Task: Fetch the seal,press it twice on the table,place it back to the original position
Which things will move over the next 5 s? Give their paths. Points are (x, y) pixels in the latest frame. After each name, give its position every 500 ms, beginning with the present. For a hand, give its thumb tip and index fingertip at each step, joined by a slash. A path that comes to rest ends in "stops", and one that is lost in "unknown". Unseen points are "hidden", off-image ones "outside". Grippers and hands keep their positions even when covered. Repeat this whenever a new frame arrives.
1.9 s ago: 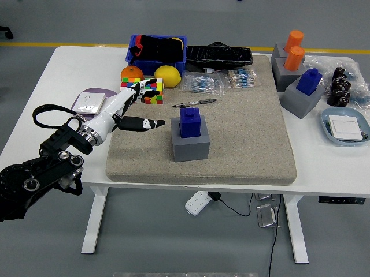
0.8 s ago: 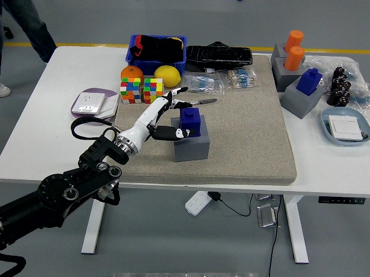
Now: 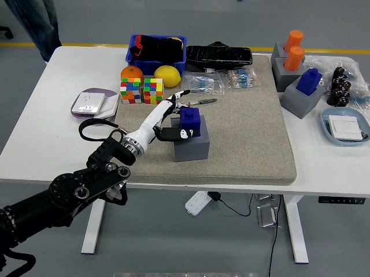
blue seal stamp: (190, 123) (190, 122) (191, 121) (189, 114) (161, 95) (138, 107) (132, 124) (131, 127) (141, 101) (182, 114) (188, 118)
black and white robot hand: (198, 132)/(190, 91) (194, 132)/(186, 92) (196, 129)/(188, 92) (194, 121)/(185, 83) (168, 101)/(151, 66) (145, 114)/(128, 81) (140, 129)/(124, 99) (139, 134)/(123, 105) (148, 110)/(132, 76) (187, 125)/(181, 87) (193, 128)/(189, 90)

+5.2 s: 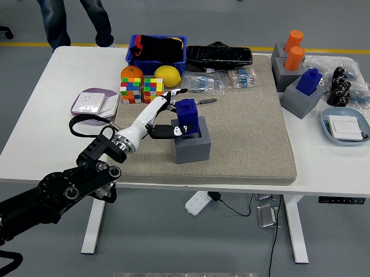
blue seal stamp: (187, 117) (187, 119) (189, 121) (189, 121) (191, 122) stops
black and white robot hand: (192, 126)/(187, 90) (192, 128)/(186, 93) (194, 131)/(188, 95) (195, 131)/(189, 96) (196, 132)/(191, 97) (196, 133)/(191, 98) (195, 136)/(192, 100) (199, 134)/(189, 98) (167, 99)/(152, 75) (118, 80)/(98, 60) (85, 78)/(59, 57)

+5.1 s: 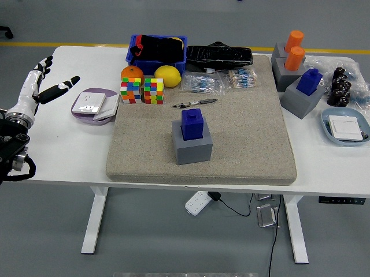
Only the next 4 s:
black and white robot hand: (79, 78)/(52, 57) (69, 75)/(41, 54) (60, 76)/(30, 55) (53, 75)/(23, 55) (58, 76)/(29, 55) (61, 79)/(33, 57) (63, 83)/(36, 61) (65, 85)/(38, 64) (68, 82)/(40, 61)

